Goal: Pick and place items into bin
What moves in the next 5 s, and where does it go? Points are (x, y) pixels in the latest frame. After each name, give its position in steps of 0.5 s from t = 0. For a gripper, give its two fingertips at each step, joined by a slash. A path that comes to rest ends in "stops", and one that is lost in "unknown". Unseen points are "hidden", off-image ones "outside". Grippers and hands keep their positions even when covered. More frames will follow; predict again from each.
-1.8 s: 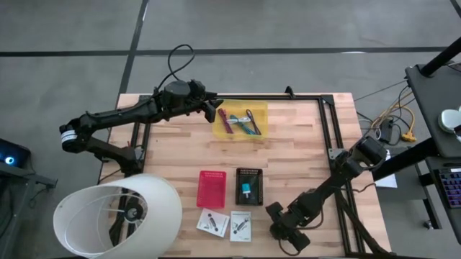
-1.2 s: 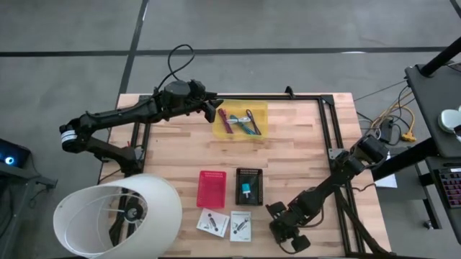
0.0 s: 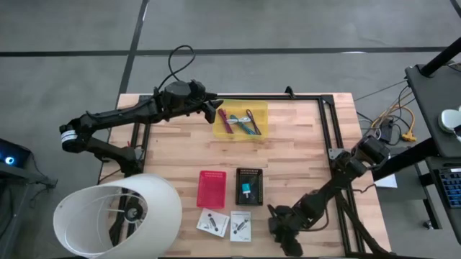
robot's left gripper: (216, 94)/(221, 99) (216, 93)/(221, 99) (216, 94)/(221, 99) (216, 94)/(221, 99) (216, 94)/(221, 99) (216, 94)/(221, 99) (216, 94)/(221, 99) (216, 94)/(221, 99) (218, 96)/(222, 102) (222, 106)/(224, 112) (222, 108)/(224, 115)
robot's right gripper: (281, 248)/(278, 235) (279, 243)/(277, 230) (281, 247)/(278, 234) (282, 248)/(280, 236) (283, 240)/(282, 233) (270, 205)/(270, 198) (253, 185)/(254, 180) (251, 186)/(254, 175) (248, 188)/(250, 180) (268, 155)/(271, 148) (263, 189)/(262, 179)

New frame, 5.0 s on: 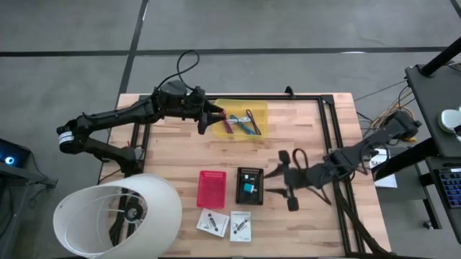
robot's right gripper: (263, 189)/(262, 179) (259, 209)/(254, 200) (255, 220)/(249, 215) (248, 223)/(242, 220) (251, 230)/(244, 229) (251, 233)/(240, 231) (251, 231)/(237, 229) (251, 228)/(236, 227) (253, 229)/(238, 226) stops

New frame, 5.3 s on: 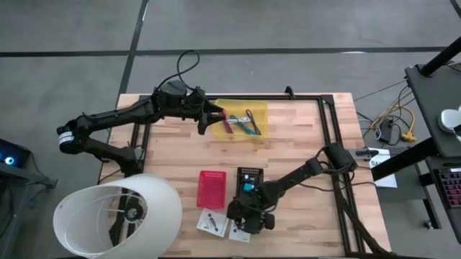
white product box: (241, 226) (240, 222) (233, 210) (227, 191) (228, 141) (237, 122) (236, 117) (236, 116) (236, 116) (230, 131) (223, 149)
robot's left gripper: (222, 108)/(224, 114) (222, 108)/(224, 114) (222, 108)/(224, 114) (221, 107)/(222, 113) (220, 110)/(222, 113) (221, 111)/(222, 114) (225, 107)/(226, 110) (228, 109)/(228, 111) (227, 111)/(227, 112) (223, 123)/(223, 123) (217, 149)/(217, 150)
robot's right gripper: (250, 228)/(240, 225) (248, 226)/(239, 223) (246, 223)/(237, 219) (233, 195)/(226, 188) (231, 150)/(229, 141) (238, 129)/(240, 119) (234, 126)/(236, 116) (233, 125)/(236, 115) (236, 130)/(240, 117) (257, 143)/(260, 129) (266, 141)/(270, 128)

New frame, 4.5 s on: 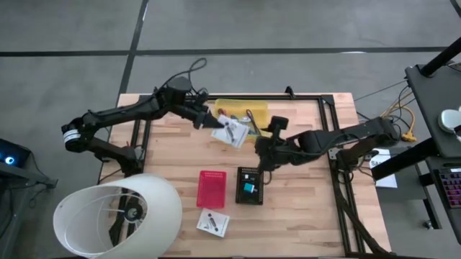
white product box: (230, 131) (223, 149) (216, 168) (210, 182) (209, 181) (211, 182) (212, 187) stops
robot's left gripper: (223, 123)/(223, 123) (217, 149)/(217, 150) (211, 171)/(211, 171) (210, 174)/(210, 175) (211, 174)/(210, 175) (213, 169)/(211, 175) (223, 150)/(220, 161) (224, 157)/(221, 169) (231, 152)/(228, 164) (230, 164)/(226, 175) (229, 193)/(223, 203)
robot's right gripper: (257, 143)/(260, 129) (266, 141)/(270, 128) stops

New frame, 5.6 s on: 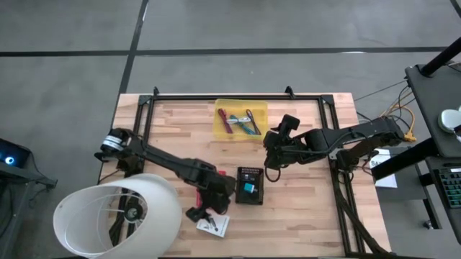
robot's left gripper: (221, 214)/(212, 223) (210, 216)/(206, 219) (200, 218)/(200, 218) (198, 217)/(198, 217) (198, 216)/(198, 216) (199, 222)/(199, 222) (198, 221)/(198, 221) (202, 223)/(202, 223) (204, 224)/(204, 224) (201, 222)/(201, 222) (207, 225)/(207, 225)

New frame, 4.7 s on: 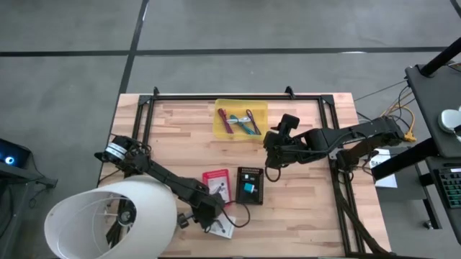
white product box: (220, 224) (222, 224) (222, 224) (221, 224) (226, 224) (228, 224) stops
robot's left gripper: (205, 224)/(205, 224) (210, 227)/(210, 227) (207, 226)/(207, 226) (204, 228)/(204, 228) (211, 230)/(211, 230) (221, 230)/(221, 230) (211, 229)/(211, 229) (213, 230)/(213, 230) (222, 233)/(221, 233) (227, 219)/(227, 219) (232, 186)/(232, 186)

